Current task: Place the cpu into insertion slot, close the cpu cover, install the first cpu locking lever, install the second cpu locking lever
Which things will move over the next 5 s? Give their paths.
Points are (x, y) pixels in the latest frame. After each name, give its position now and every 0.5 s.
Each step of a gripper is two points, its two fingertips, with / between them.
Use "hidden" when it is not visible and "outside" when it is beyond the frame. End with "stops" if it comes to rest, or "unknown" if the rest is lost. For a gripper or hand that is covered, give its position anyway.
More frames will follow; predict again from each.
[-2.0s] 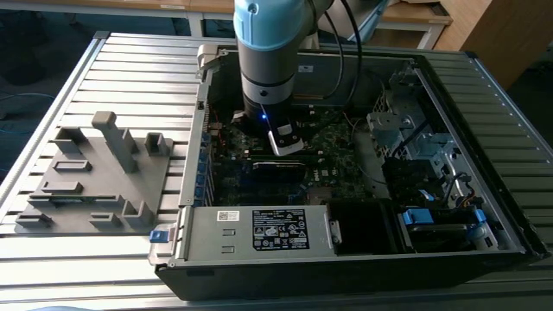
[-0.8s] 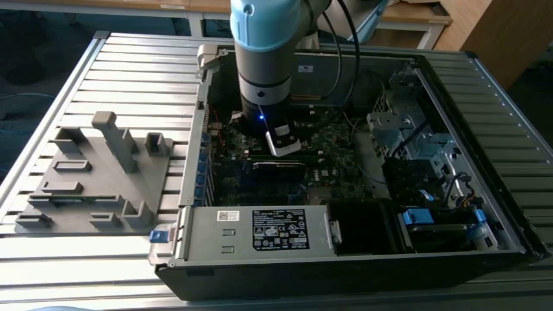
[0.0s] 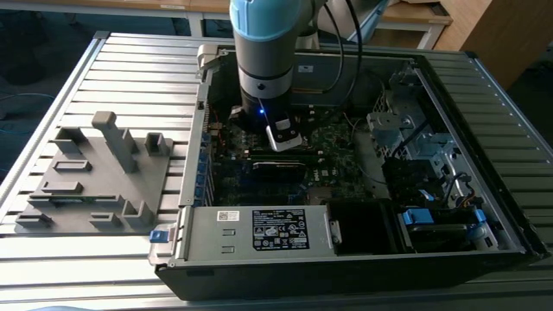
gripper: (270, 144)/(270, 144) (270, 143)/(270, 143) (271, 143)/(271, 143) (276, 143)/(276, 143) (282, 143)/(282, 143) (286, 143)/(286, 143) (287, 142)/(287, 142) (287, 139)/(287, 139) (287, 136)/(286, 136) (287, 133)/(287, 133) (290, 132)/(290, 132)

